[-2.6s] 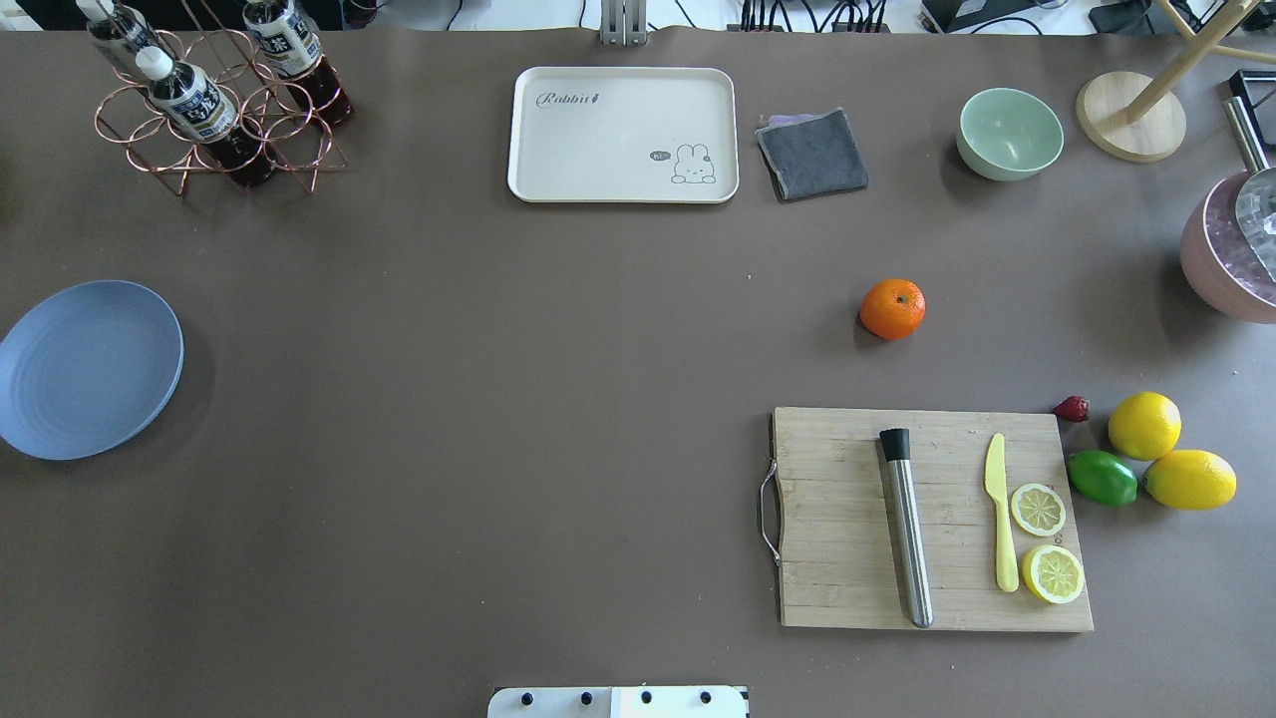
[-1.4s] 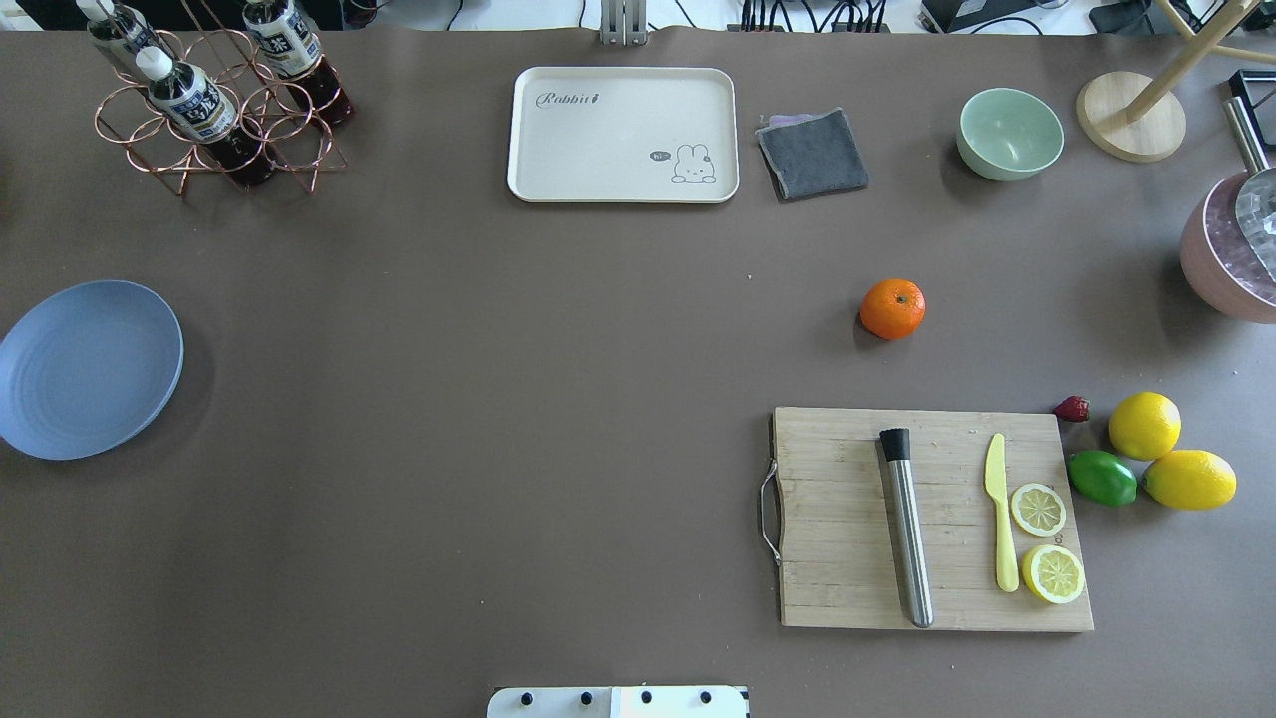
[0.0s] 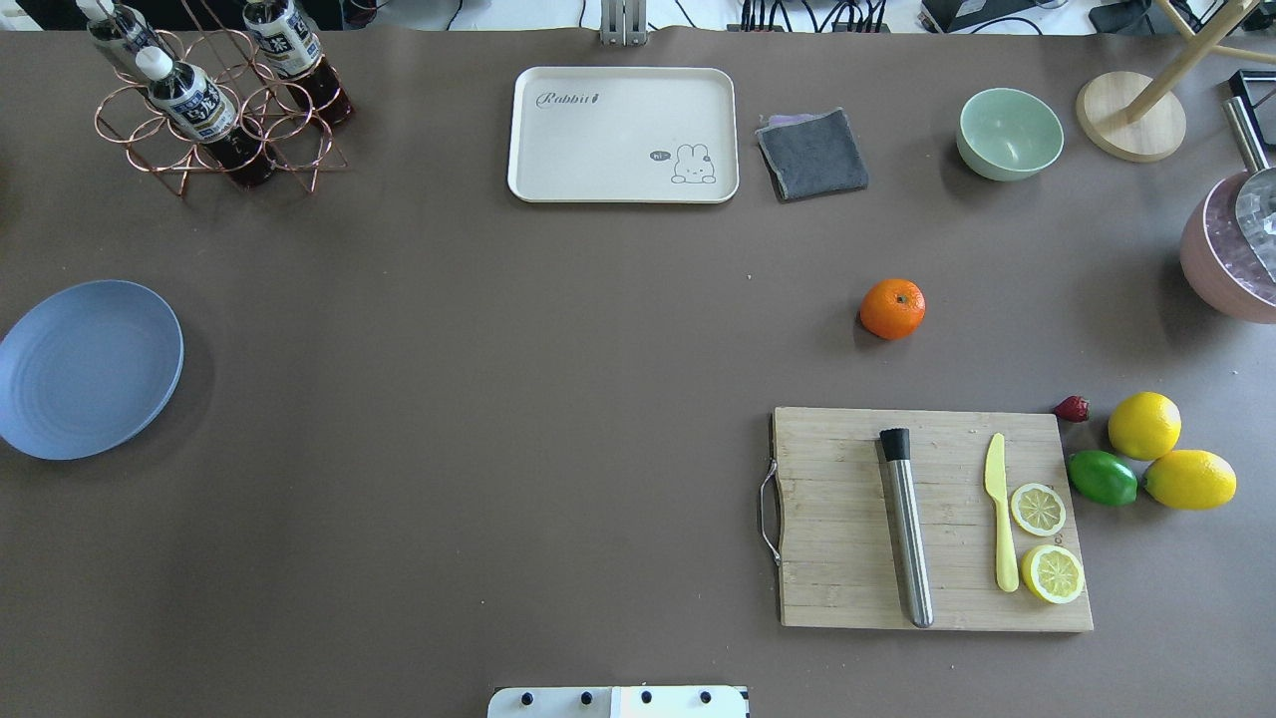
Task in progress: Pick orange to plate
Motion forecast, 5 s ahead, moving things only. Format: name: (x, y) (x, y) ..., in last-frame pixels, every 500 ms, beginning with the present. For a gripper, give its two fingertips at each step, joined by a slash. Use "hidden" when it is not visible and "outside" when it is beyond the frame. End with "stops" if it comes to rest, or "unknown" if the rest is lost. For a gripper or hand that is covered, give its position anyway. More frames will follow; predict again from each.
blue plate: (88, 369) (88, 369) (88, 369) (88, 369) (88, 369) (88, 370) (97, 378) (140, 330) (233, 286) (386, 303) (600, 351)
robot's left gripper: outside outside outside outside/(7, 348) outside/(32, 377) (2, 379)/(29, 387) (19, 381)/(23, 381) (56, 328)/(58, 328) (178, 301)/(180, 300) (383, 331)/(385, 330) (512, 373)/(515, 371)
robot's right gripper: outside outside outside outside outside outside outside outside (1204, 187)/outside (1048, 210)/(1128, 211) (956, 240)/(1034, 243)

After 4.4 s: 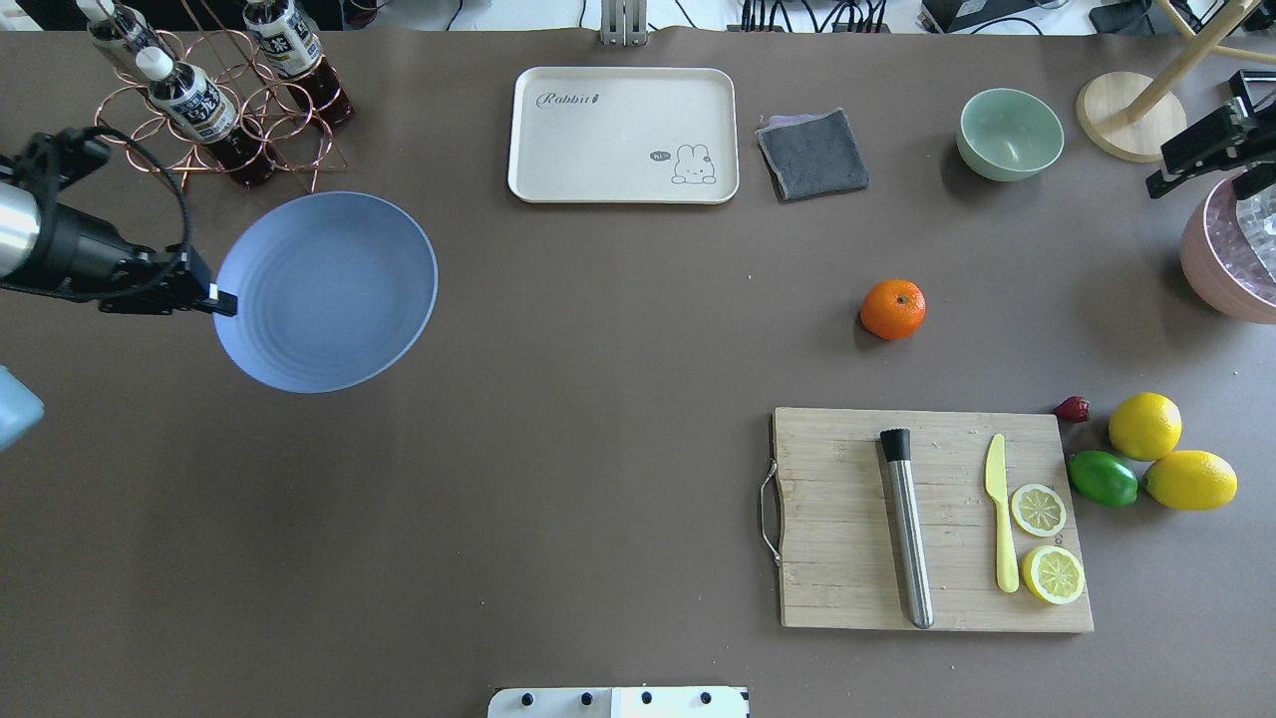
blue plate: (325, 291) (569, 340) (633, 379) stops
orange: (893, 309) (893, 309) (893, 309) (893, 309) (893, 309) (892, 308) (888, 303) (849, 308) (765, 323) (682, 339) (662, 355)
robot's left gripper: (338, 328)/(341, 327) (489, 362)/(492, 361) (548, 400)/(551, 399) (536, 386)/(573, 374) (481, 336)/(547, 312) (464, 322)/(530, 300) (461, 316)/(527, 295) (436, 290)/(503, 271) (305, 234)/(372, 237) (189, 193)/(256, 214) (131, 182)/(200, 201)
robot's right gripper: (1080, 202)/(1161, 202) (971, 234)/(1050, 237) (932, 246)/(1007, 249) (910, 258)/(985, 260) (886, 282)/(960, 281) (867, 300)/(937, 298) (865, 312)/(929, 310) (835, 288)/(893, 289) (724, 284)/(784, 288) (634, 352)/(695, 354) (611, 373)/(670, 374)

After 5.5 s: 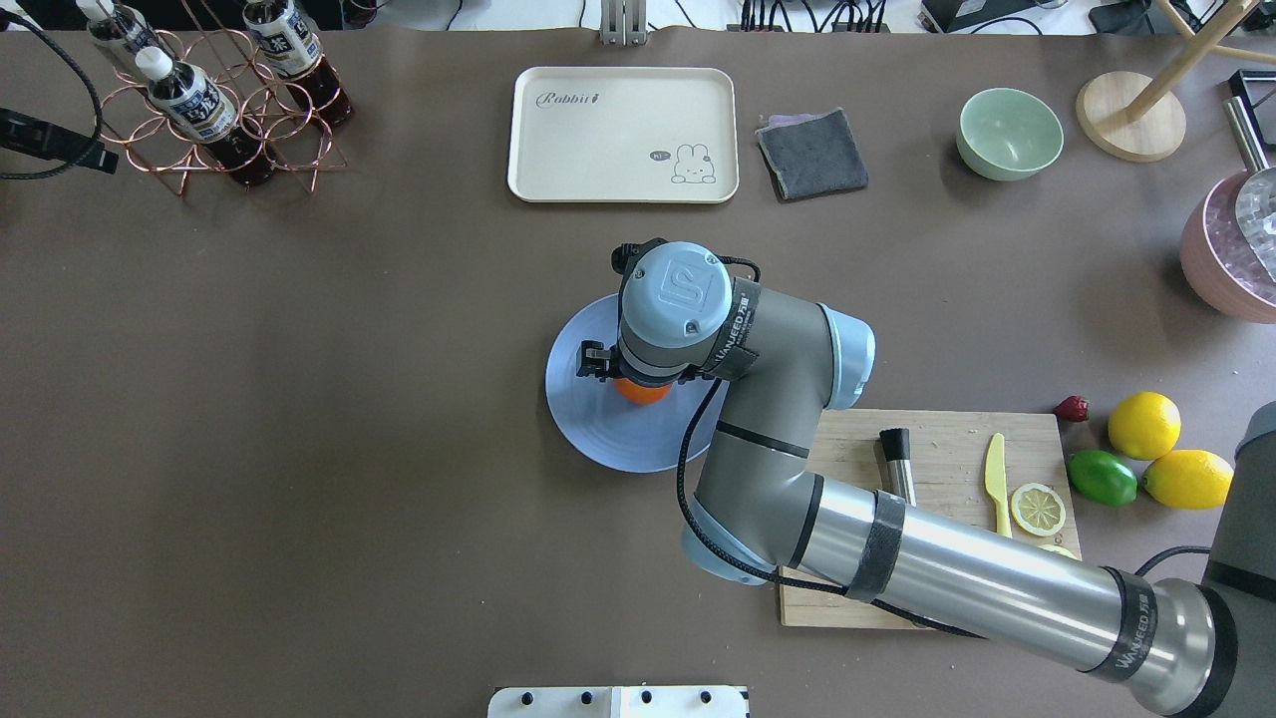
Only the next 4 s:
robot's left gripper: (40, 149)/(112, 168) outside outside outside outside outside outside outside outside
robot's right gripper: (609, 372)/(678, 374) (599, 316)/(682, 324) (771, 233)/(864, 240) (1103, 231)/(1195, 220) outside outside outside stops

